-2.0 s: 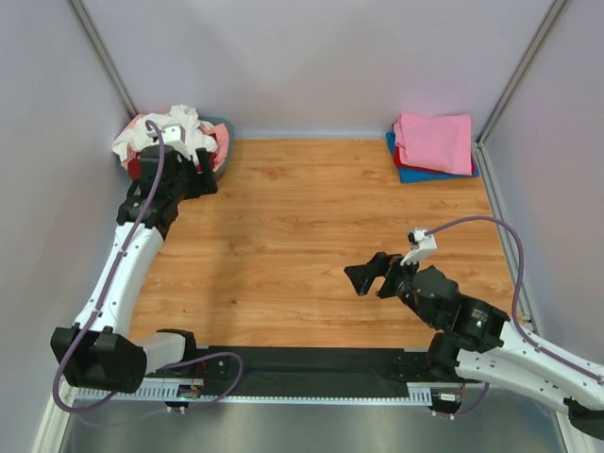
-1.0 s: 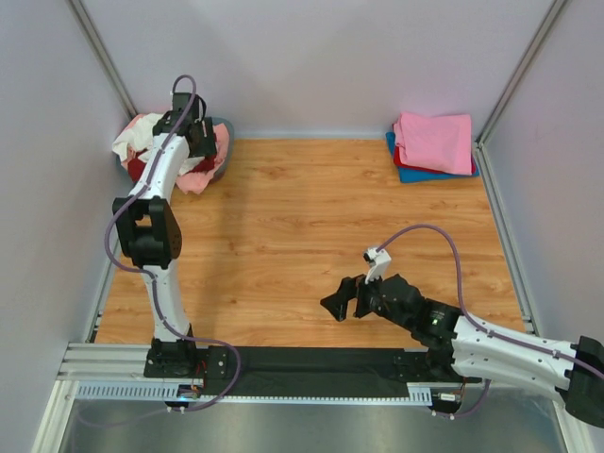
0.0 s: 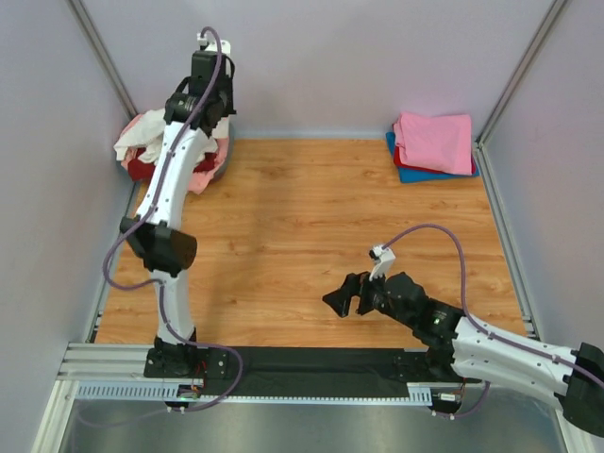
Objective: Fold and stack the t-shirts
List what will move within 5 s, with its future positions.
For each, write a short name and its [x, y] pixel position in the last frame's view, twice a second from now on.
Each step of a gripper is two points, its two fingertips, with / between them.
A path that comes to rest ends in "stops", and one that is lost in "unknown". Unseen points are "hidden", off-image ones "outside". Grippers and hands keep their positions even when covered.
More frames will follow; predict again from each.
white t-shirt: [172, 135] [271, 242] [298, 290] [298, 291] [298, 291] [298, 291] [298, 291] [309, 286] [351, 277] stops
robot's left gripper: [221, 103]/[221, 103] [193, 170]/[229, 176] [200, 259]/[230, 263] [227, 311]/[253, 313] [211, 263]/[246, 265] [177, 266]/[213, 266] [178, 264]/[214, 264] [178, 264]/[214, 264] [213, 273]/[244, 275] [248, 270]/[276, 273] [252, 266]/[279, 269]
robot's right gripper: [324, 297]/[347, 289] [365, 276]/[385, 269] [343, 282]/[370, 280] [337, 305]/[366, 305] [302, 296]/[325, 290] [265, 322]/[288, 309] [272, 317]/[280, 312] [348, 249]/[348, 249] [399, 266]/[435, 274] [384, 261]/[405, 266] [373, 259]/[385, 260]

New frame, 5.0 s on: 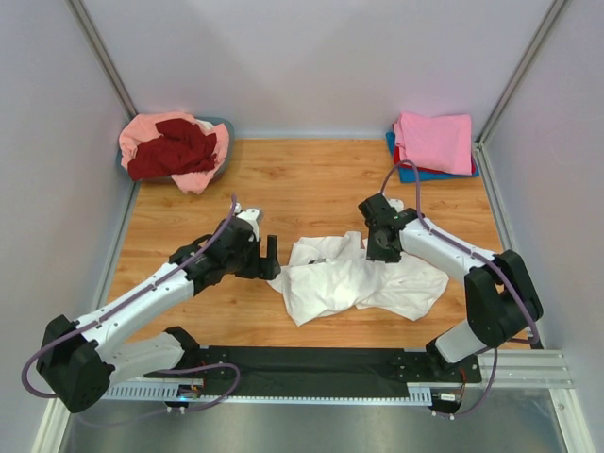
white t-shirt: [351, 277] [351, 277] [352, 277] [362, 275] [403, 265] [391, 277] [391, 277] [390, 276] [369, 240] [327, 191] [310, 237]
robot's left gripper: [251, 266]/[279, 270] [251, 265]/[279, 269] [249, 267]/[277, 271] [250, 267]/[278, 270] [266, 256]/[294, 260] [298, 268]/[319, 276] [309, 278]/[317, 282] [321, 274]/[321, 274] [267, 168]/[267, 168] [222, 187]/[222, 187] [211, 265]/[239, 264]
robot's right gripper: [374, 259]/[385, 260] [379, 266]/[387, 267] [386, 267]/[386, 267] [407, 213]/[407, 213] [521, 214]/[521, 214] [492, 222]/[492, 222] [487, 222]/[487, 222] [483, 224]/[483, 224] [484, 195]/[484, 195] [470, 196]/[470, 196] [446, 238]/[446, 238]

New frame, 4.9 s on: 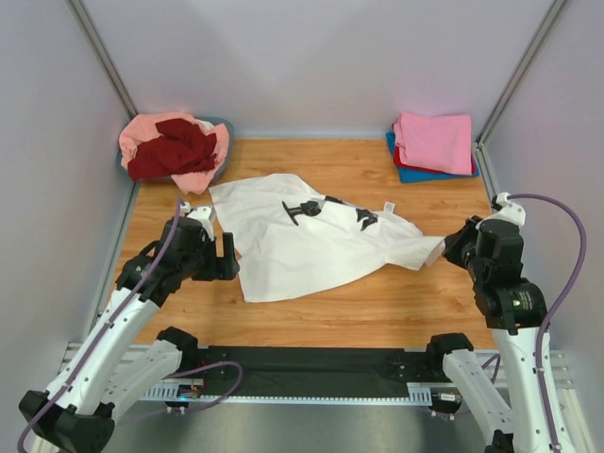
white t-shirt: [310, 237] [310, 237] [310, 237] [310, 237] [318, 228] [346, 262] [217, 302] [228, 329] [229, 336] stops
robot's left gripper: [209, 266]/[238, 267] [226, 295]/[250, 290] [240, 299]/[257, 295] [249, 298]/[249, 298] [239, 236]/[239, 236] [130, 188]/[130, 188] [136, 153]/[136, 153] [217, 202]/[217, 202] [204, 223]/[204, 223] [202, 234]/[202, 234] [201, 232]/[201, 232]
robot's right gripper: [448, 237]/[448, 237] [442, 242]/[442, 242] [440, 243]/[440, 243] [439, 243]/[439, 243] [453, 226]/[453, 226] outside [602, 116]/[602, 116] [350, 232]/[365, 232] [277, 369]/[291, 353] [246, 381]/[263, 362] [258, 368]/[275, 357]

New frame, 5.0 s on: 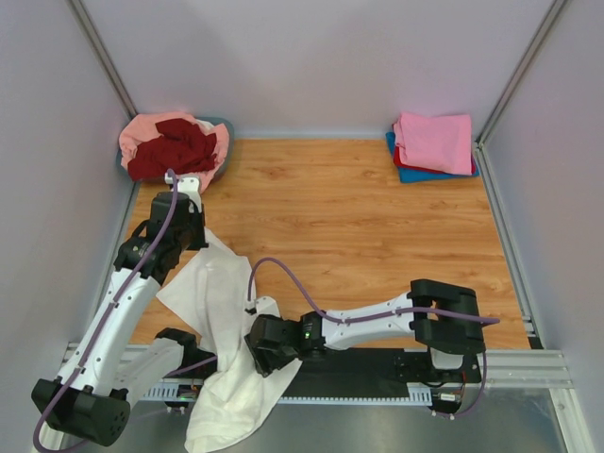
white t-shirt: [229, 336] [234, 332] [245, 323] [253, 320] [253, 321] [253, 321] [253, 321] [253, 321] [254, 320] [299, 282] [330, 271]
robot's left gripper: [201, 232]/[201, 232] [201, 232]/[201, 232] [201, 232]/[201, 232] [201, 232]/[201, 232] [203, 233]/[203, 233] [204, 233]/[204, 233] [204, 233]/[204, 233] [204, 233]/[204, 233] [203, 234]/[203, 234] [177, 207]/[177, 207] [170, 203]/[170, 203]
robot's right gripper: [258, 368]/[274, 357] [259, 366]/[260, 365] [293, 340]/[294, 340] [312, 332]/[319, 327] [321, 324]/[331, 321] [308, 325]/[317, 322] [309, 326]/[318, 323] [310, 324]/[314, 322] [313, 311]/[313, 311] [407, 237]/[407, 237] [455, 177]/[455, 177]

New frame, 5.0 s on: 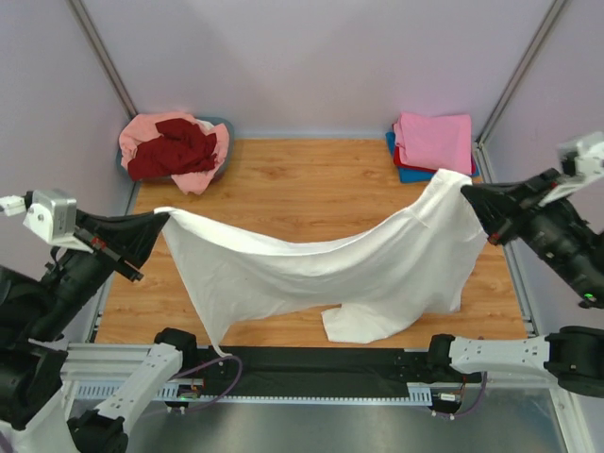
white t-shirt: [332, 270] [315, 217] [332, 208] [332, 208] [332, 208] [331, 207] [327, 209] [326, 208] [319, 201] stops
robot's left gripper: [168, 207]/[168, 207] [211, 137]/[211, 137] [207, 169]/[237, 163] [226, 264]/[252, 259] [232, 285]/[253, 278] [246, 274]/[246, 274] [229, 260]/[229, 260] [230, 261]/[230, 261] [231, 260]/[231, 260] stops
robot's right gripper: [461, 183]/[461, 183] [385, 95]/[389, 94] [358, 149]/[389, 147] [382, 225]/[415, 233] [394, 257]/[424, 272] [402, 263]/[428, 286] [399, 281]/[410, 294] [391, 273]/[391, 273] [366, 210]/[367, 211] [366, 210]/[379, 212] [341, 223]/[351, 222]

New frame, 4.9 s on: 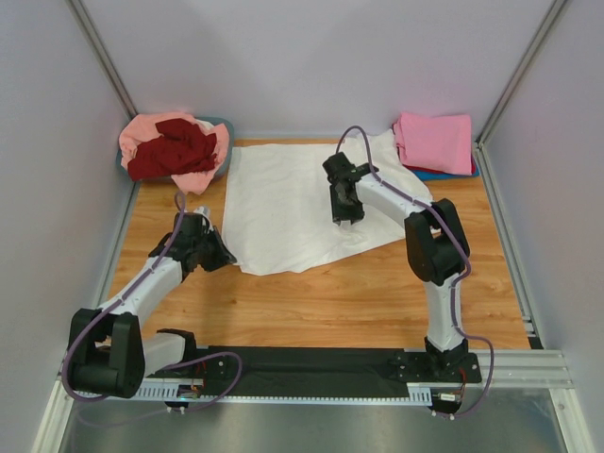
white t-shirt: [319, 201] [319, 201] [319, 201] [319, 203] [327, 214] [328, 222] [324, 219] stops
robot's left gripper: [235, 259]/[235, 259] [235, 260]/[235, 260] [235, 260]/[235, 260] [231, 260]/[231, 260] [223, 267]/[223, 267] [216, 272]/[216, 272] [217, 265]/[217, 265] [216, 249]/[216, 249] [217, 248]/[217, 248] [213, 243]/[218, 241] [196, 247]/[226, 237]
robot's right gripper: [342, 223]/[352, 222] [343, 225]/[351, 225] [348, 227]/[348, 227] [376, 232]/[376, 232] [422, 268]/[422, 268] [446, 284]/[446, 284] [424, 251]/[424, 251] [395, 205]/[395, 205] [410, 181]/[410, 181] [404, 188]/[409, 188] [431, 212]/[455, 225]

